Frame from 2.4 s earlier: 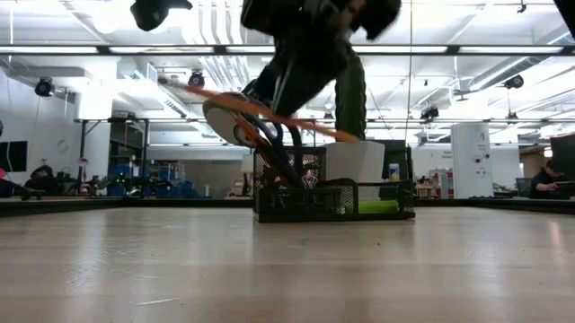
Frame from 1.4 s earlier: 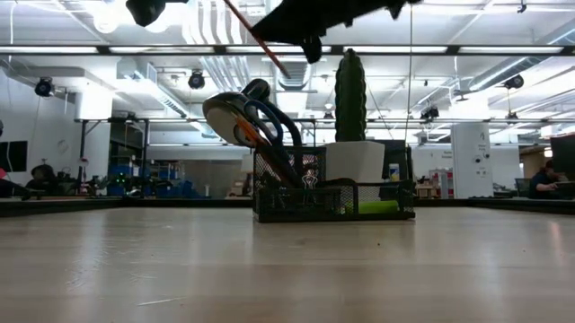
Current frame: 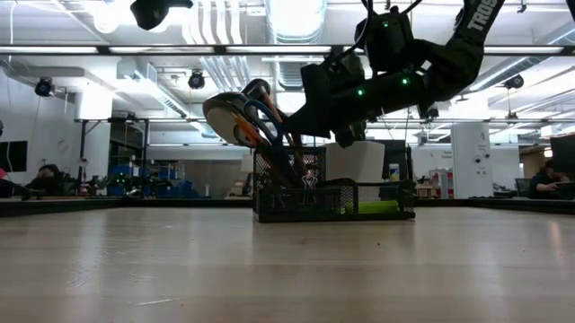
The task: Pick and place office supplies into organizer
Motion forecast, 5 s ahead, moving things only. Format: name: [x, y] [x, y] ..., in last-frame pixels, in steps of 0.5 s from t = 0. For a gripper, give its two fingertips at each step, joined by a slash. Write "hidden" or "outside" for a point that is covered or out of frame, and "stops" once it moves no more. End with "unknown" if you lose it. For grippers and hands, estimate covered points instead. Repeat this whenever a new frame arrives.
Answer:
orange pencil: [287, 135] [284, 137] [281, 143] [275, 155] [274, 158] stops
robot's left gripper: [191, 3]/outside [191, 3]/outside [191, 3]/outside [191, 3]/outside outside outside outside outside [199, 5]/[199, 5] [151, 26]/[151, 26] [144, 44]/[144, 44]
robot's right gripper: [281, 127]/[281, 127] [280, 133]/[280, 133] [281, 137]/[282, 137] [282, 139]/[283, 140] [283, 101]/[287, 106] [354, 21]/[354, 25] [435, 46]/[435, 46] [445, 70]/[445, 70] [448, 49]/[448, 49] [445, 60]/[445, 60] [452, 71]/[452, 71]

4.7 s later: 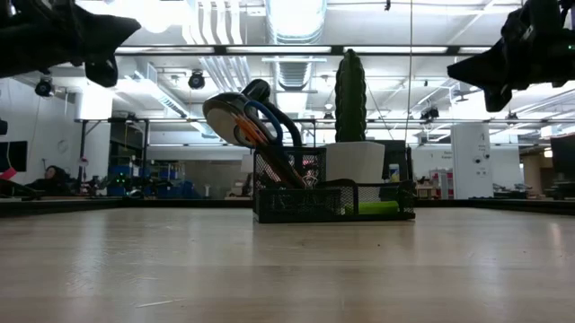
robot's left gripper: [140, 28]/[140, 28] [142, 47]/[142, 47] [142, 68]/[142, 68] stops
robot's right gripper: [445, 73]/[445, 73] [450, 83]/[450, 83] [450, 91]/[450, 91] stops

